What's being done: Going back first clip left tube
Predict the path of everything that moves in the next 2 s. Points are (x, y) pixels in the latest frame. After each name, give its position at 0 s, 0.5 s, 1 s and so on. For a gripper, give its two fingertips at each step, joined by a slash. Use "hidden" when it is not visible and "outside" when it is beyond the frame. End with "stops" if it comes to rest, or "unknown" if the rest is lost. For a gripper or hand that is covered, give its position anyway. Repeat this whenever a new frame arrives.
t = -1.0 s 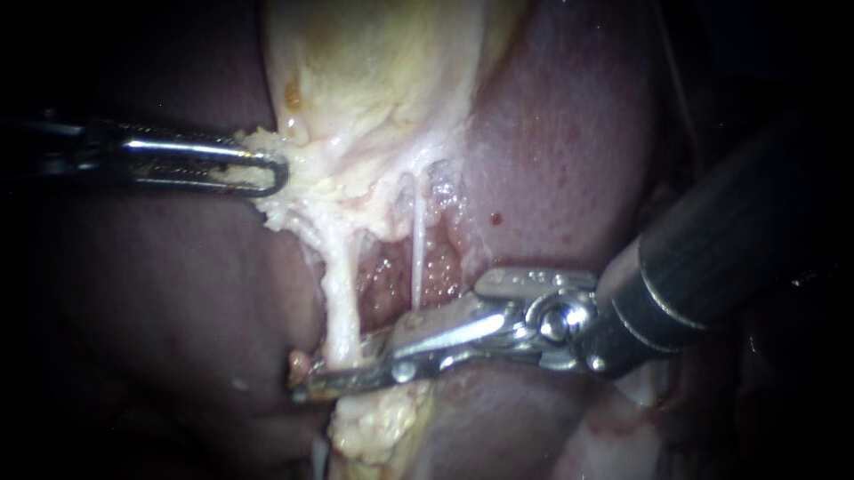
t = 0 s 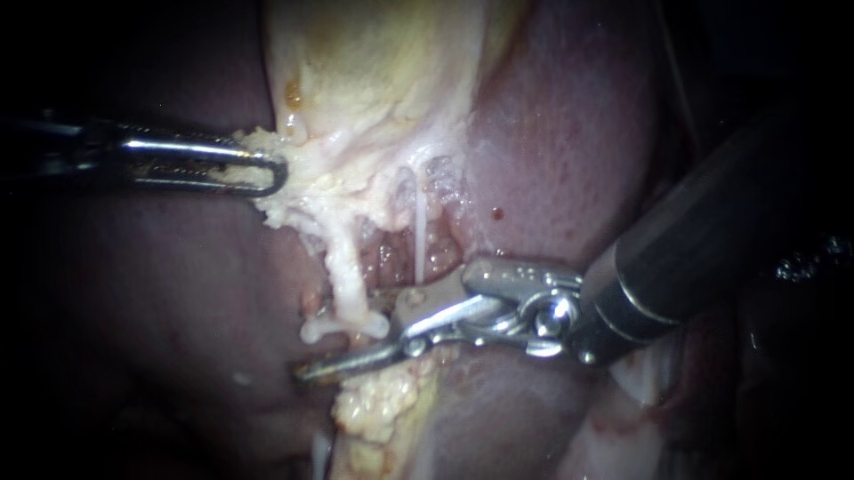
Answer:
white plastic surgical clip: (344, 327) (350, 331) (355, 336) stops
right gripper: (334, 305)/(296, 375) (351, 282)/(320, 355) (407, 291)/(394, 364) (482, 235)/(484, 317) (495, 232)/(499, 315)

